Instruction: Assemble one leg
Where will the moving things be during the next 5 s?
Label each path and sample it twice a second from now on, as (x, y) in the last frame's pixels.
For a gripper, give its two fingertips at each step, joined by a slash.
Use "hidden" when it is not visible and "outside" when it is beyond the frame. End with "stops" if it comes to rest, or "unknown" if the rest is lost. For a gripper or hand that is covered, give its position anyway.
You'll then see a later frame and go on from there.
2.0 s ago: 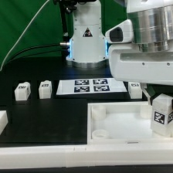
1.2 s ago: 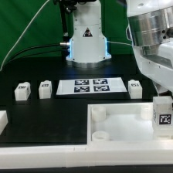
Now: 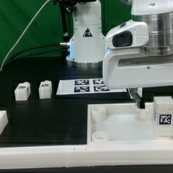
gripper: (146, 108)/outside (145, 110)/outside (146, 110)/outside (154, 110)/(171, 108) (153, 109)/(171, 110) (157, 107)/(168, 113) (162, 107)/(167, 114) (159, 104)/(171, 118) (148, 107)/outside (144, 110)/outside (143, 112)/outside

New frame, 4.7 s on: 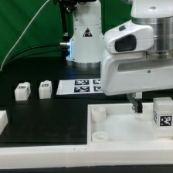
gripper: (143, 111)/outside (146, 112)/outside (153, 111)/(169, 109) (152, 110)/(169, 110) (159, 108)/(171, 112) (164, 107)/(171, 114) (162, 104)/outside (151, 105)/outside (144, 109)/outside (143, 113)/outside (149, 112)/(171, 108)

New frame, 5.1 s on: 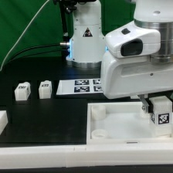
gripper: (150, 112)/(171, 108) (152, 111)/(169, 110) (156, 110)/(171, 113) (162, 108)/outside (166, 107)/(171, 116) (160, 104)/outside (149, 107)/outside (142, 112)/outside (141, 114)/outside (151, 113)/(168, 110) (152, 112)/(169, 112)

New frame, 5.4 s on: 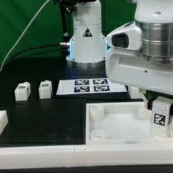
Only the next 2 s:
white square tabletop: (127, 123) (128, 119) (128, 121) (128, 123) (127, 124)
gripper: (155, 110)/(171, 114) (160, 108)/(171, 115) (165, 108)/(167, 117) (164, 107)/(166, 118) (158, 105)/outside

